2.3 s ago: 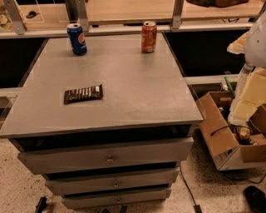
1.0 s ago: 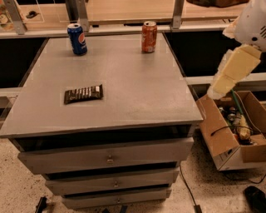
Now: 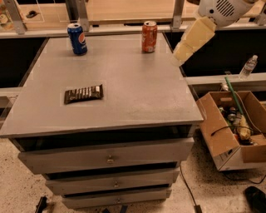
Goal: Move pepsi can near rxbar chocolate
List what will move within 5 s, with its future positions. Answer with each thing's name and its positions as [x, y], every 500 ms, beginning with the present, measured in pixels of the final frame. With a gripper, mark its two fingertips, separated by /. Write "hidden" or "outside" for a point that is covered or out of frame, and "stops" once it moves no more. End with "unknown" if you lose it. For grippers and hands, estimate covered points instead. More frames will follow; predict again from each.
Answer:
robot gripper with yellow fingers: [175, 63]/[195, 14] [166, 54]/[188, 10] [147, 40]/[171, 1] [140, 41]/[164, 3] [124, 43]/[146, 9] [111, 38]/[132, 7] [98, 35]/[118, 6] [87, 34]/[106, 6] [81, 35]/[99, 7] [78, 40]/[95, 12] [75, 44]/[91, 17]

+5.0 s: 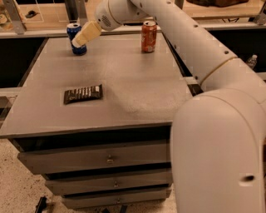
robot gripper with yellow fingers: [75, 44]/[91, 17] [76, 51]/[87, 25] [73, 54]/[84, 30] [68, 59]/[80, 38] [66, 62]/[79, 42] [67, 52]/[80, 36] [76, 42]/[88, 29] [79, 40]/[90, 29] [83, 40]/[92, 30] [87, 41]/[94, 31] [86, 40]/[92, 30]

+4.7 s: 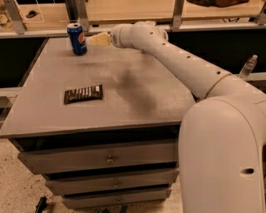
robot gripper with yellow fingers: [88, 41]/[95, 31] [86, 39]/[92, 29] [84, 36]/[90, 27] [80, 34]/[86, 25] [78, 32]/[84, 23] [75, 33]/[81, 23] [72, 37]/[79, 23] [68, 38]/[76, 24] [64, 38]/[73, 23] [60, 37]/[71, 22] [55, 37]/[70, 22]

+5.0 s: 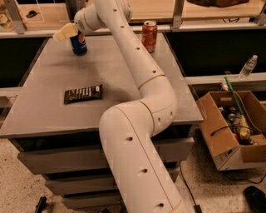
blue Pepsi can: [77, 40] [77, 40] [76, 40] [80, 39] [83, 37] [81, 37] [76, 41] [73, 47] [71, 53] [70, 58] [69, 64]
robot gripper with yellow fingers: [55, 37]/[70, 22] [58, 36]/[71, 24] [65, 35]/[74, 27] [70, 33]/[78, 26] [73, 31]/[81, 24] [70, 31]/[78, 24] [64, 35]/[73, 28] [61, 41]/[70, 33] [59, 46]/[68, 38] [57, 51]/[67, 43] [55, 56]/[65, 47]

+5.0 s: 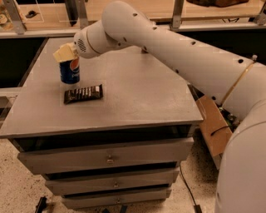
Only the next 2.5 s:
blue Pepsi can: [69, 64] [68, 69] [69, 69] [70, 68] [71, 65] [71, 62]
robot gripper with yellow fingers: [55, 56]/[65, 47] [54, 61]/[64, 52] [54, 61]/[65, 52] [53, 61]/[66, 50] [47, 62]/[68, 45] [42, 63]/[69, 42]

